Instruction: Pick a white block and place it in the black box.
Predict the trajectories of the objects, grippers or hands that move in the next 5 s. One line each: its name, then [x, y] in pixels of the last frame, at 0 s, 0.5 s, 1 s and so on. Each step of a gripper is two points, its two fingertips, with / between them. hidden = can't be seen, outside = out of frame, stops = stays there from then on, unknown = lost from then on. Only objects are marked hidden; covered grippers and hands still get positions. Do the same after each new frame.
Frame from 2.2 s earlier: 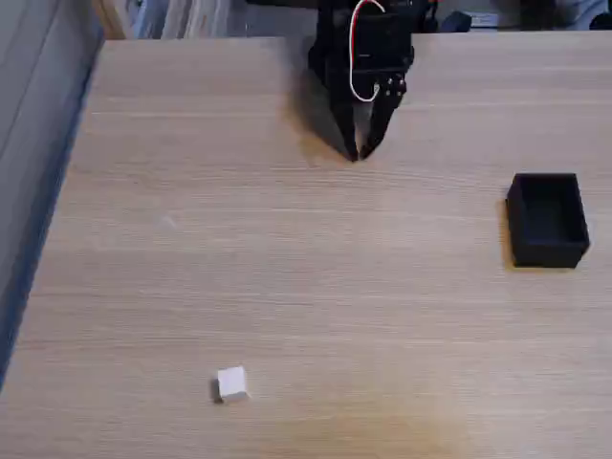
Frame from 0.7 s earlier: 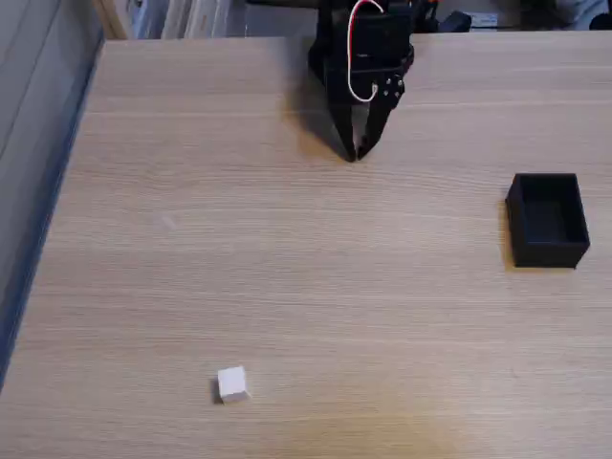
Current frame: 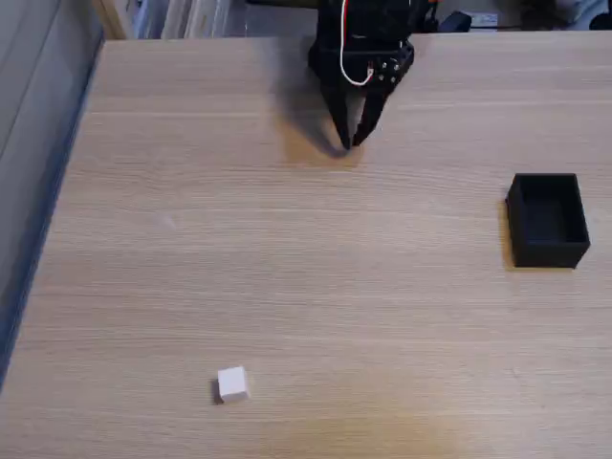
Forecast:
gripper: [354, 146]/[354, 146] [341, 158]/[364, 161] [298, 208]/[339, 217] [257, 265]/[300, 280] [240, 308]/[283, 323] [227, 341]/[270, 358] [213, 356]/[256, 373] [213, 370]/[255, 386] [209, 381]/[248, 395] [209, 389]/[241, 401] [212, 399]/[237, 407]

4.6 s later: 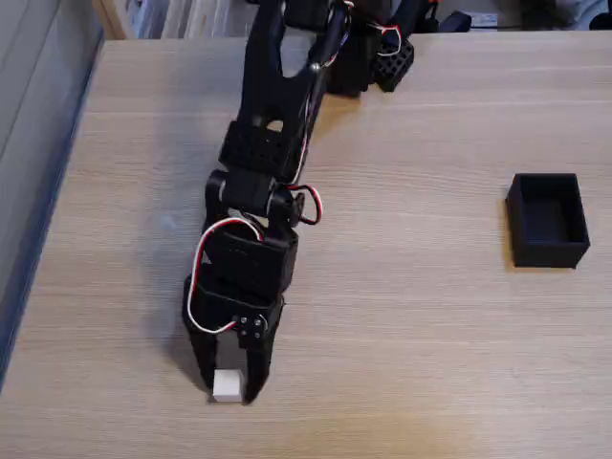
white block: [228, 385] [225, 385] [222, 355] [279, 287] [399, 198] [512, 143] [558, 151] [573, 171] [562, 207] [553, 231] [551, 230]
gripper: [212, 394]/[244, 405] [212, 399]/[232, 405] [206, 385]/[224, 390] [251, 298]/[270, 302] [408, 205]/[426, 202] [502, 168]/[517, 160] [551, 164]/[565, 155] [569, 193]/[584, 184] [557, 209]/[577, 198] [554, 205]/[584, 189] [502, 182]/[502, 182]

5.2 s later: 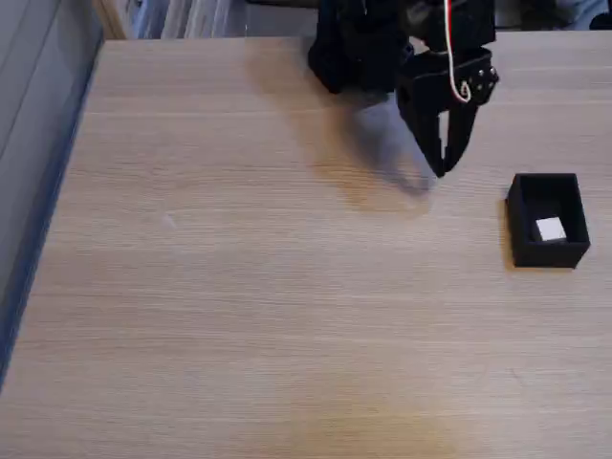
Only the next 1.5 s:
gripper: [446, 176]/[446, 176] [374, 164]/[374, 164] [371, 156]/[371, 156] [370, 155]/[370, 155]

